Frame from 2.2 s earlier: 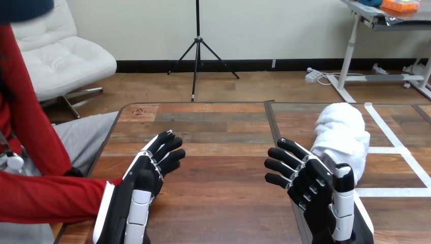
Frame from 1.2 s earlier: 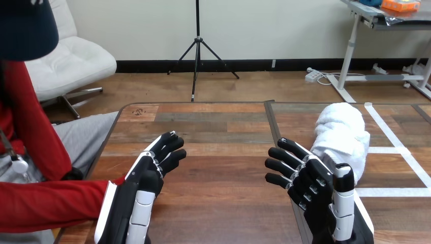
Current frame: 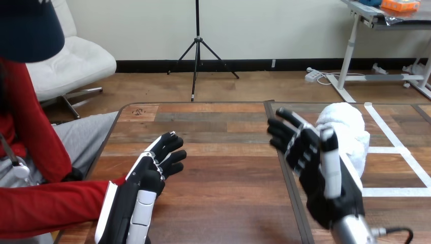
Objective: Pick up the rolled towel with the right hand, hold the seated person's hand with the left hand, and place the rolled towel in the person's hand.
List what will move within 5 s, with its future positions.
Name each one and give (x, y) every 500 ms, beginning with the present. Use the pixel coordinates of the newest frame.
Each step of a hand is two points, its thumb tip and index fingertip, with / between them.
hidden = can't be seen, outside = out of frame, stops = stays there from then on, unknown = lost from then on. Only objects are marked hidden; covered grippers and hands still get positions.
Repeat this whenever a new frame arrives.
rolled white towel: (338, 144) (338, 144) (338, 144) (338, 144) (338, 144) (338, 144) (340, 145) (345, 145) (349, 146) (352, 147) (356, 147)
left robot hand: (152, 173)/(173, 133) (155, 173)/(175, 135) (155, 174)/(176, 136) (156, 174)/(177, 138) (158, 175)/(178, 139) (159, 174)/(179, 140) (155, 172)/(178, 140) (157, 172)/(179, 141) (160, 170)/(182, 144) (163, 168)/(185, 147) (167, 166)/(189, 150)
right robot hand: (327, 130)/(277, 111) (328, 106)/(292, 90) (322, 86)/(312, 74) (321, 79)/(334, 67) (327, 80)/(355, 63) (319, 83)/(356, 71) (314, 93)/(356, 84) (312, 100)/(357, 91) (311, 110)/(358, 99) (310, 121)/(358, 106) (309, 131)/(359, 114)

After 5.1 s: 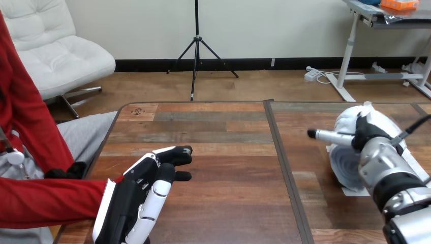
rolled white towel: (356, 148) (355, 148) (349, 150) (344, 153) (342, 156) (340, 157) (339, 158) (335, 157) (326, 155) (311, 153) (300, 153)
left robot hand: (168, 165)/(189, 151) (167, 164)/(190, 154) (165, 162)/(189, 156) (158, 157)/(183, 155) (149, 153)/(176, 153) (144, 152)/(171, 153) (139, 150)/(166, 153) (137, 150)/(166, 154) (139, 150)/(168, 155) stops
right robot hand: (309, 133)/(359, 116) (307, 140)/(356, 120) (310, 142)/(352, 124) (317, 147)/(347, 127) (320, 150)/(342, 128) (318, 151)/(338, 129) (315, 151)/(334, 130) (312, 148)/(330, 129) (305, 143)/(324, 126) (296, 139)/(314, 122) (290, 135)/(307, 118)

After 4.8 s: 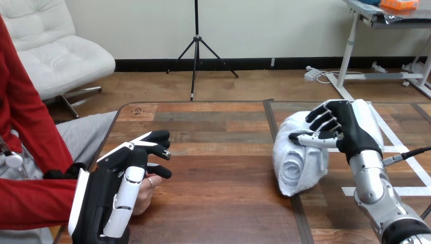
rolled white towel: (301, 153) (299, 153) (297, 153) (295, 154) (294, 154) (294, 154) stops
right robot hand: (290, 137)/(307, 120) (290, 133)/(306, 114) (291, 130)/(305, 109) (292, 126)/(304, 103) (293, 137)/(303, 115) (294, 147)/(302, 124) (294, 151)/(296, 121) (294, 153)/(290, 112) (293, 134)/(290, 93) (292, 115)/(291, 74) (292, 102)/(291, 62)

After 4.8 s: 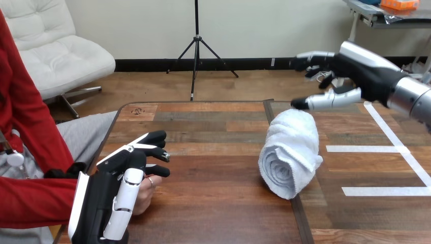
right robot hand: (292, 104)/(291, 63) (292, 100)/(291, 61) (293, 96)/(291, 58) (300, 117)/(287, 66) (309, 145)/(282, 78) (315, 154)/(281, 85) (321, 159)/(280, 92) (324, 157)/(277, 92) (323, 154)/(269, 94) (318, 156)/(257, 102) (311, 161)/(246, 111)

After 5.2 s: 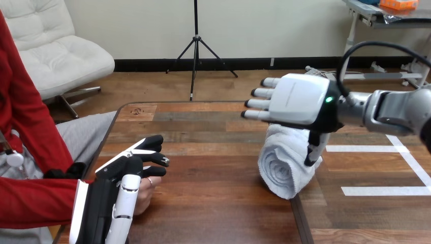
rolled white towel: (290, 154) (290, 154) (296, 155) (304, 157) (315, 156) (321, 154) (327, 153) (334, 153) (343, 156) (345, 158) (345, 158)
left robot hand: (135, 158)/(168, 162) (133, 159)/(166, 164) (123, 164)/(162, 168) (108, 172)/(150, 172) (95, 180)/(137, 177) (88, 181)/(133, 175) (84, 183)/(129, 176) (77, 183)/(123, 176) (80, 180)/(127, 174) (84, 179)/(131, 173) (85, 179)/(132, 174)
right robot hand: (308, 163)/(242, 115) (303, 173)/(234, 131) (308, 182)/(239, 144) (323, 195)/(254, 160) (335, 200)/(270, 164) (341, 198)/(276, 161) (336, 194)/(281, 162) (333, 187)/(288, 167) (332, 188)/(300, 170) (331, 189)/(307, 171) (327, 188)/(308, 169)

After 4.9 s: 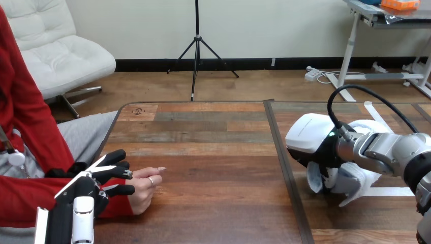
left robot hand: (84, 179)/(131, 174) (88, 179)/(134, 176) (90, 180)/(136, 177) (91, 180)/(136, 177) (91, 180)/(136, 178) (91, 180)/(136, 178) (94, 180)/(139, 178) stops
right robot hand: (327, 188)/(308, 170) (324, 185)/(307, 166) (323, 182)/(305, 161) (325, 184)/(303, 156) (327, 194)/(302, 157) (311, 193)/(293, 148) (298, 187)/(291, 145) (293, 185)/(288, 144) (285, 176)/(280, 137) (286, 164)/(277, 126) (296, 158)/(283, 118)

